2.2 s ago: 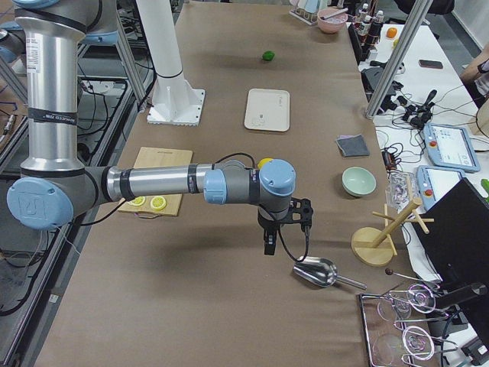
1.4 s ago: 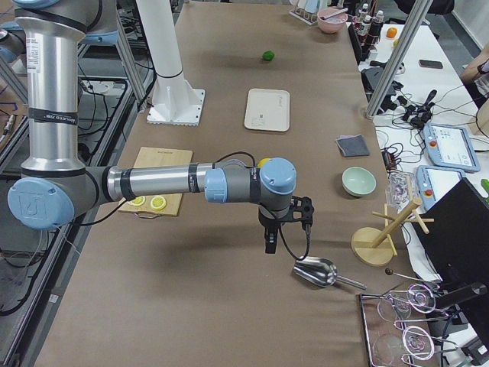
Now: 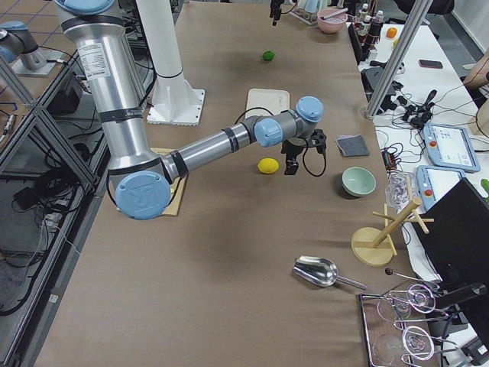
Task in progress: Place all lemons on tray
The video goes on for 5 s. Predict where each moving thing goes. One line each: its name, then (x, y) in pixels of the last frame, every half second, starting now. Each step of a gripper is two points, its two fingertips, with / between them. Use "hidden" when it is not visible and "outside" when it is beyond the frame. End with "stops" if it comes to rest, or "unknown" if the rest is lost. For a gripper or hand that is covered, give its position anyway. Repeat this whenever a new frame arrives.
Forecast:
yellow lemon: (268, 166) (268, 166) (268, 166) (268, 166) (268, 166) (271, 162) (273, 160) hidden hidden hidden (274, 115)
green lime: (268, 56) (268, 56) (268, 56) (268, 56) (268, 56) (268, 56) (268, 54) (269, 42) (269, 29) (271, 21) (275, 20)
robot's left gripper: (269, 18)/(271, 26) (267, 30)/(270, 38) (268, 40)/(271, 48) (269, 45)/(271, 53) (268, 47)/(270, 56) (268, 50)/(270, 58) (268, 53)/(269, 58) (266, 49)/(268, 53) (267, 30)/(268, 33) (271, 17)/(273, 21) (274, 19)/(276, 23)
robot's right gripper: (283, 154)/(287, 174) (281, 151)/(285, 169) (273, 151)/(277, 169) (267, 154)/(271, 171) (263, 156)/(268, 173) (263, 160)/(266, 173) (271, 151)/(275, 163) (283, 128)/(289, 139) (287, 118)/(296, 127) (277, 113)/(287, 121) (268, 114)/(278, 121)

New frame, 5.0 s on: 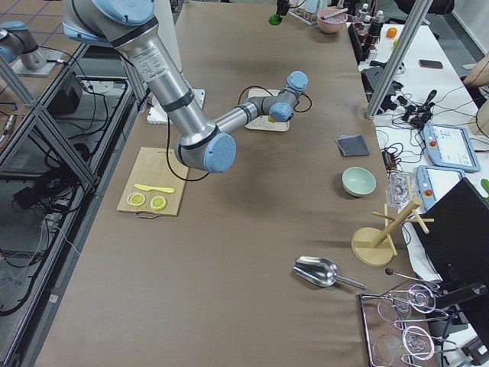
green lime: (275, 20) (273, 37) (271, 54) (270, 70) (269, 83) (268, 93) stops
robot's left gripper: (274, 19)/(276, 23) (271, 33)/(273, 38) (270, 51)/(272, 56) (269, 69)/(272, 74) (270, 83)/(273, 88) (268, 91)/(270, 96) (267, 94)/(269, 100) (271, 82)/(275, 93) (277, 56)/(280, 66) (276, 33)/(277, 42) (265, 22)/(265, 29)
robot's right gripper: (268, 114)/(278, 121) (262, 117)/(272, 125) (265, 113)/(279, 124) (276, 112)/(289, 124) (289, 126)/(301, 141) (293, 144)/(304, 161) (303, 162)/(313, 181) (306, 183)/(312, 204) (293, 202)/(294, 226) (287, 210)/(287, 234) (288, 219)/(287, 245)

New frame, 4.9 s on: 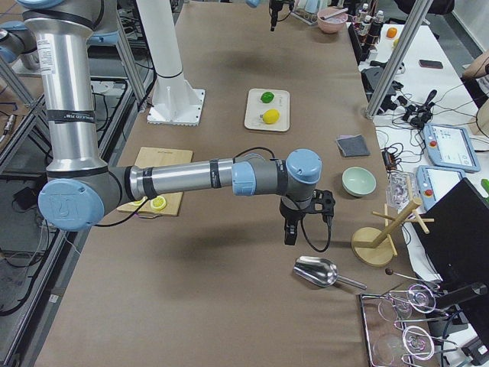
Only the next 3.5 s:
robot's left gripper: (269, 24)/(269, 32) (259, 17)/(258, 24) (261, 9)/(260, 16) outside/(266, 6) outside/(265, 0) stops
robot's right gripper: (288, 216)/(288, 241) (286, 227)/(286, 254) (280, 235)/(279, 264) (273, 236)/(270, 264) stops

